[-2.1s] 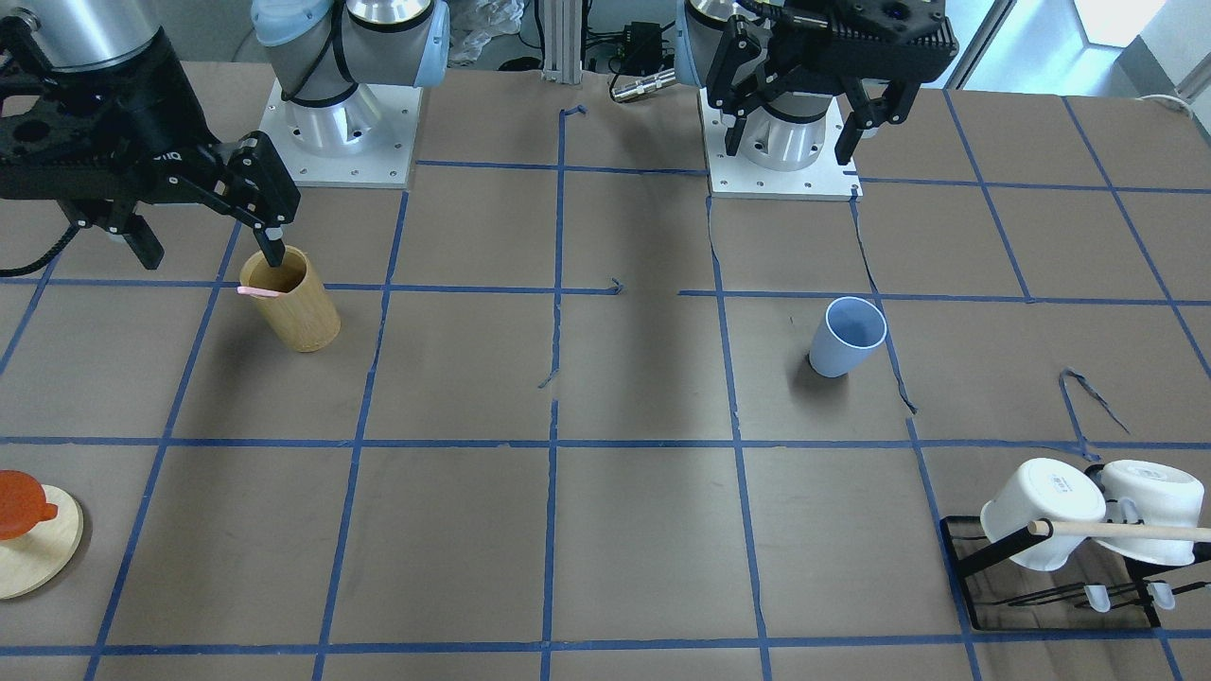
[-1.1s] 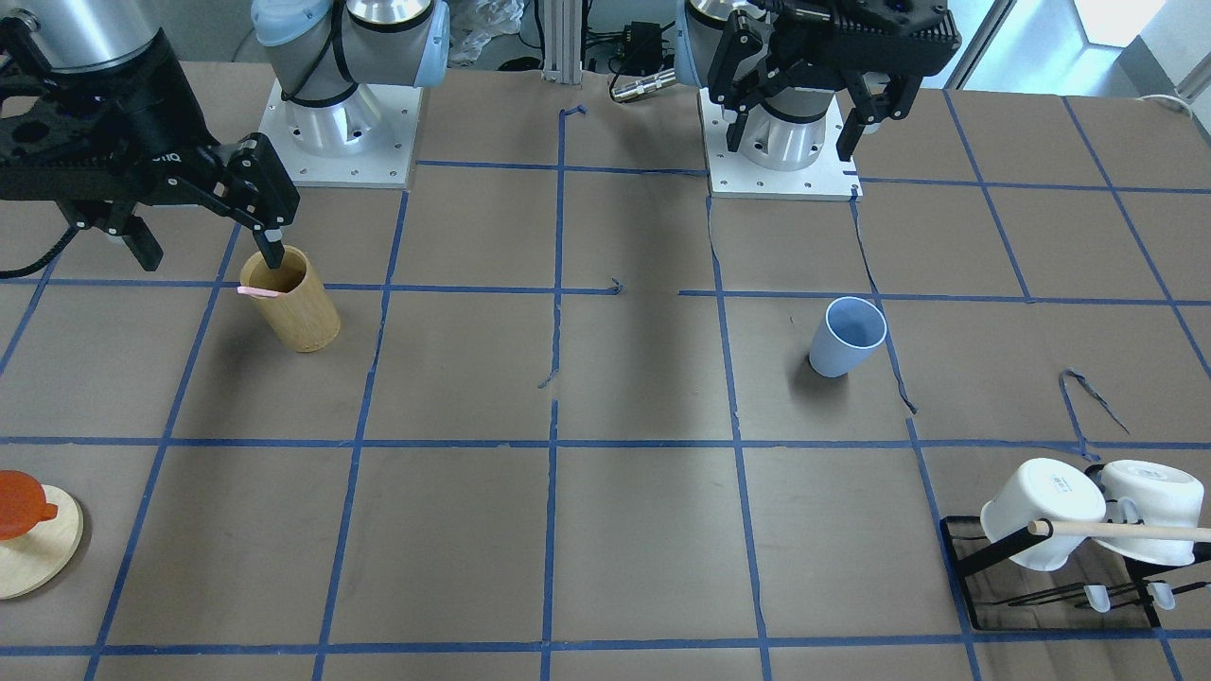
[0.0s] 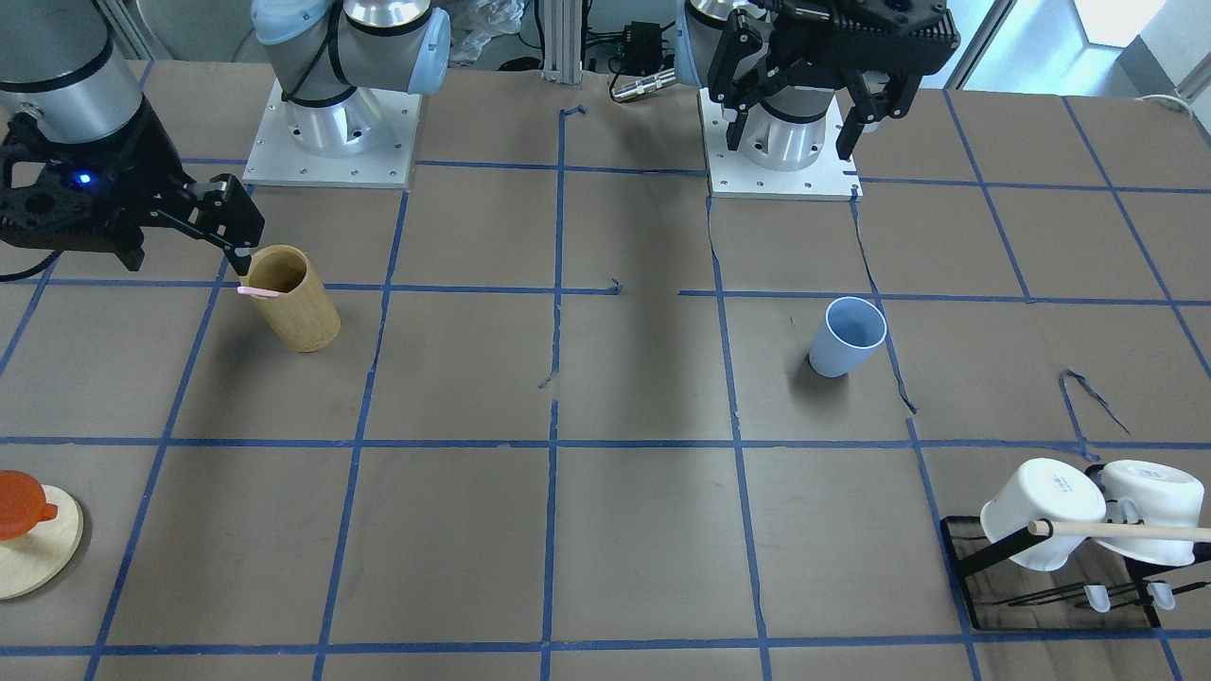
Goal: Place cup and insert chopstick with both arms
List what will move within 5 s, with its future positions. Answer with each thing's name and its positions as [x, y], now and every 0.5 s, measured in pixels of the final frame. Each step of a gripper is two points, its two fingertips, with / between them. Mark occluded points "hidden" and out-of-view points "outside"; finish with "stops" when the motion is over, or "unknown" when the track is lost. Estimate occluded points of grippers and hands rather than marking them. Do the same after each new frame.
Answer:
robot's right gripper: [243, 269]/[143, 264] [244, 269]/[145, 264] [262, 295]/[174, 290] [284, 298]/[204, 295] [288, 295]/[207, 293] [293, 294]/[214, 293] [287, 291]/[234, 290] [279, 289]/[245, 289] stops

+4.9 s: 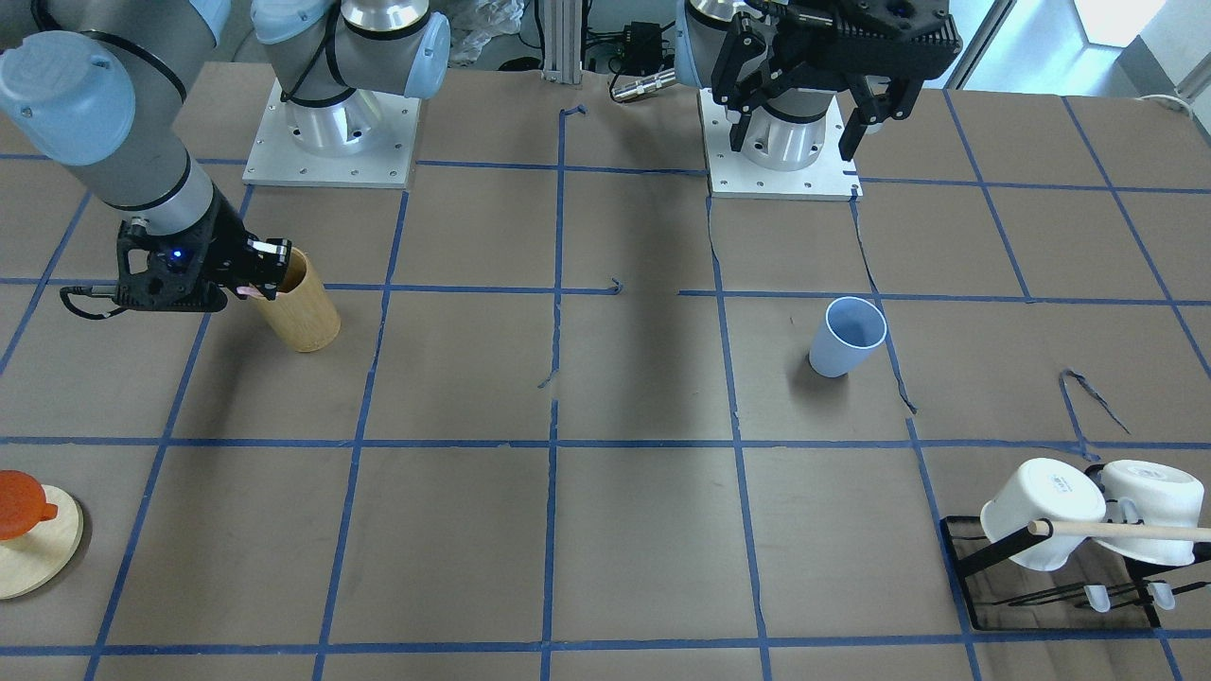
light blue cup: [846, 337] [846, 337] [846, 337] [846, 337] [846, 337] [846, 337] [846, 337] [819, 341] [773, 347] [727, 354] [660, 390]
pink chopstick: [282, 297] [282, 297] [277, 295] [266, 282] [251, 260] [269, 247] [287, 234] [302, 232] [314, 238] [325, 243] [331, 246]
robot's left gripper: [839, 154]/[740, 147] [845, 163]/[747, 157] [846, 161]/[748, 156] [846, 170]/[752, 167] [849, 226]/[771, 230] [843, 287]/[777, 285] [844, 307]/[787, 303] [822, 313]/[804, 311] [823, 322]/[819, 322] [742, 334]/[739, 335] [627, 368]/[624, 370]
robot's right gripper: [273, 292]/[246, 291] [266, 292]/[252, 292] [258, 293]/[250, 293] [246, 287]/[238, 287] [216, 254]/[208, 253] [201, 218]/[192, 218] [248, 210]/[239, 209] [310, 229]/[301, 228] [315, 234]/[307, 234] stops

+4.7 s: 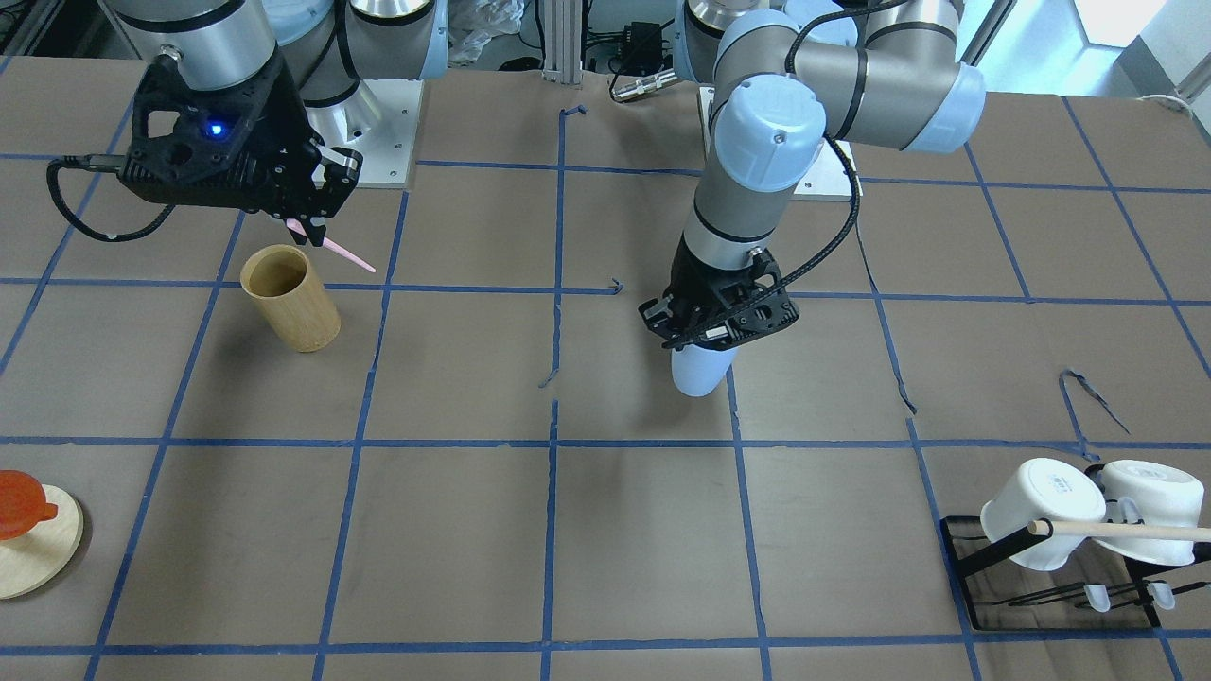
light blue cup: [704, 358] [616, 422] [550, 467] [534, 471] stops
pink chopstick: [331, 246] [331, 246] [331, 247] [333, 256] [340, 285] [369, 317] [458, 359] [500, 404] [507, 433] [503, 456] [500, 479]
robot's left gripper: [679, 343]/[676, 344] [579, 409]/[576, 410] [519, 458]/[515, 459] [534, 467]/[486, 475] [560, 424]/[467, 421] [696, 234]/[603, 215] [833, 145]/[745, 134] [887, 195]/[791, 191] [900, 213]/[801, 211] stops
robot's right gripper: [318, 239]/[309, 238] [318, 240]/[309, 239] [318, 240]/[309, 239] [317, 243]/[308, 243] [317, 262]/[308, 262] [342, 300]/[332, 300] [446, 337]/[436, 338] [499, 390]/[490, 390] [504, 408]/[496, 408] [513, 419]/[496, 420] [529, 422]/[485, 425]

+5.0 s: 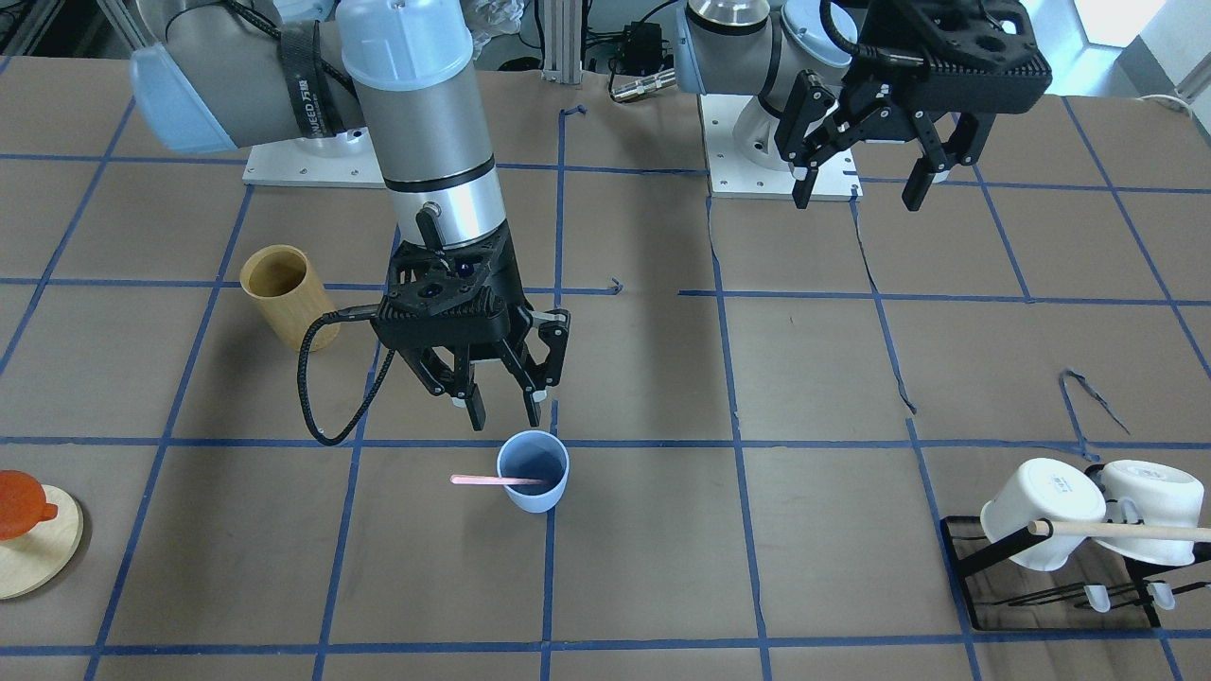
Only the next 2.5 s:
robot's right gripper: [530, 422]/[484, 425] [526, 397]/[426, 400] [367, 322]/[258, 321] [315, 231]/[204, 234] [312, 230]/[204, 236] [303, 225]/[193, 229]

